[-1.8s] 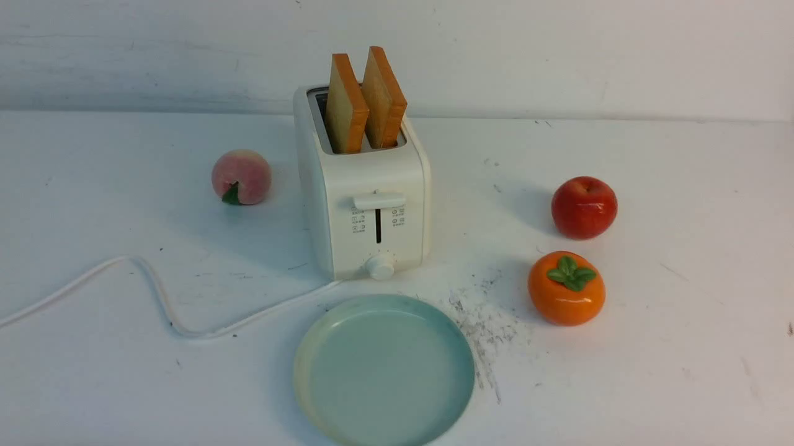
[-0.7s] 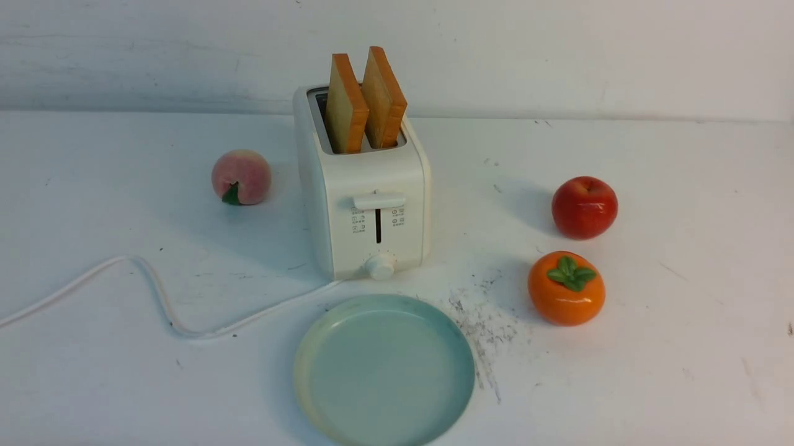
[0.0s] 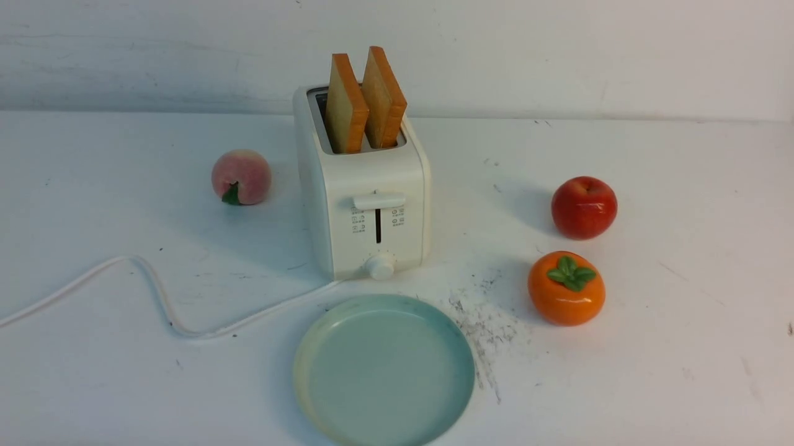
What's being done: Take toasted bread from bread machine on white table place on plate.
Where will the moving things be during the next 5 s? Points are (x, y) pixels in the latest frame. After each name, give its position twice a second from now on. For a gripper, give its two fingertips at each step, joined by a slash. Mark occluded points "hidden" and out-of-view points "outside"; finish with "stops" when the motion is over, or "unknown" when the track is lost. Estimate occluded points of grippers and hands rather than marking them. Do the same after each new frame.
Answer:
toast slice: (385, 102) (385, 102) (385, 102) (385, 102) (385, 102) (385, 102) (385, 102) (385, 102) (385, 102) (385, 102) (511, 75)
robot's left gripper: outside outside outside outside outside (233, 444)/(233, 444) (232, 439)/(232, 439) (230, 433)/(232, 431) (229, 434)/(232, 432) (229, 435)/(233, 432) (224, 428)/(229, 425)
robot's right gripper: outside outside outside outside outside (514, 260)/(515, 260) (451, 122)/(461, 122) (403, 95)/(440, 101) (386, 103)/(422, 108) (388, 104)/(408, 106) outside

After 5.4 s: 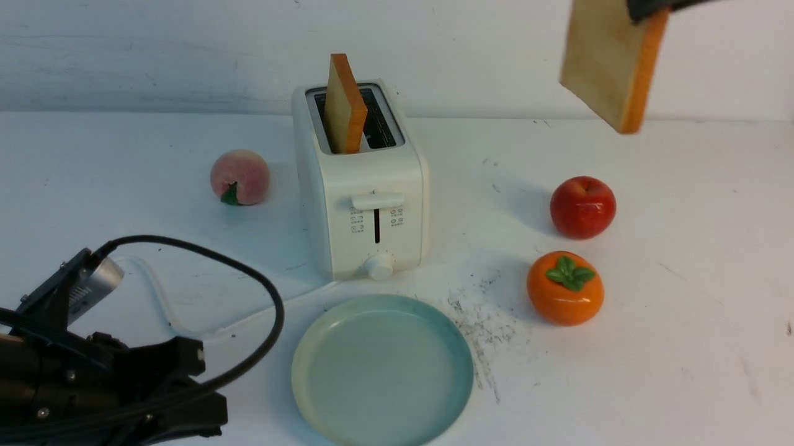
toast slice: (612, 55) (522, 167) (433, 280) (379, 354) (387, 365) (388, 373) stops
robot's left gripper: (217, 418)/(223, 414) (212, 403)/(219, 399) (212, 401)/(218, 397) (206, 387)/(214, 383) (201, 388)/(210, 383) (218, 320)/(226, 313) (196, 203)/(196, 203) (272, 239)/(272, 239) (361, 119)/(365, 118) (329, 122)/(370, 113) (326, 111)/(369, 107)
robot's right gripper: (634, 11)/(649, 10) (476, 278)/(484, 280) (399, 313)/(406, 312) (405, 324)/(418, 321) (434, 319)/(466, 304) (559, 229)/(580, 217) (709, 167)/(709, 167) outside outside outside outside

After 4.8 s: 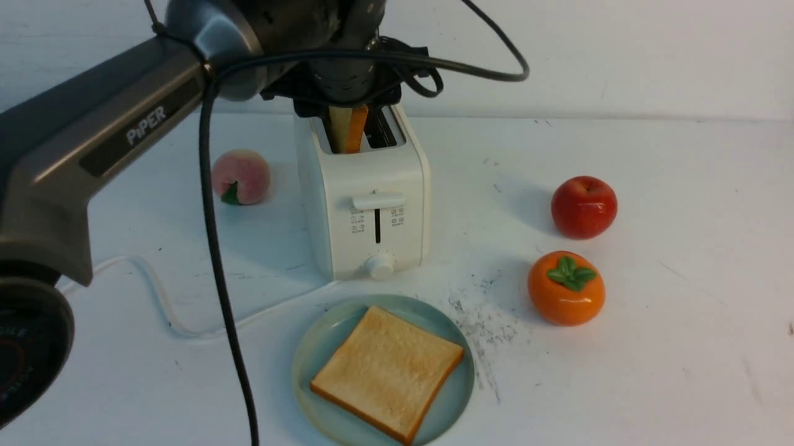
toast slice: (346, 107) (340, 107) (340, 104) (315, 22) (367, 347) (426, 332) (436, 327) (432, 336) (427, 348) (413, 350) (390, 351)
robot's left gripper: (330, 110)/(374, 103) (328, 125)/(365, 124) (345, 101)/(356, 101) outside (337, 338)/(350, 337) (398, 334)/(409, 333) (407, 313)/(419, 311) (405, 348)/(416, 347) (401, 344)/(412, 343) (376, 354)/(412, 357) (341, 363)/(380, 375)

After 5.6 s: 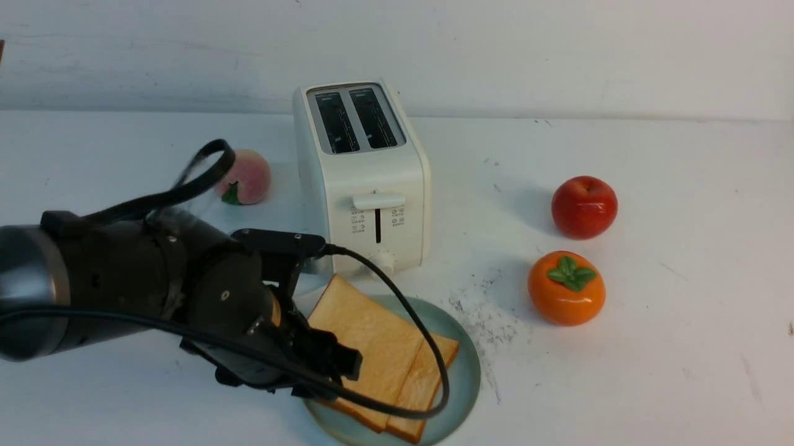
toast slice: (362, 353) (380, 352) (382, 354) (373, 362) stops
robot's left gripper: (280, 378)/(323, 385) (326, 386)/(370, 382) (328, 387)/(386, 381) (284, 348)/(347, 353) (241, 296)/(243, 297) (261, 305)/(261, 305) (274, 299)/(274, 299) (284, 290)/(284, 290) (282, 288)/(282, 288) (224, 245)/(224, 245) outside
robot's right gripper: outside outside outside outside outside outside (761, 407)/(763, 406) outside outside outside outside

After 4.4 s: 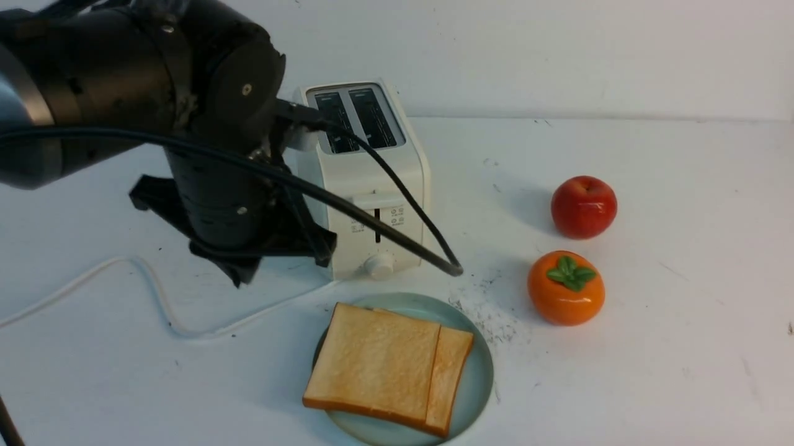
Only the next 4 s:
robot's left gripper: (249, 272)/(249, 272) (41, 141)/(41, 141) outside outside (4, 444)/(5, 444) (36, 444)/(40, 445) outside stops

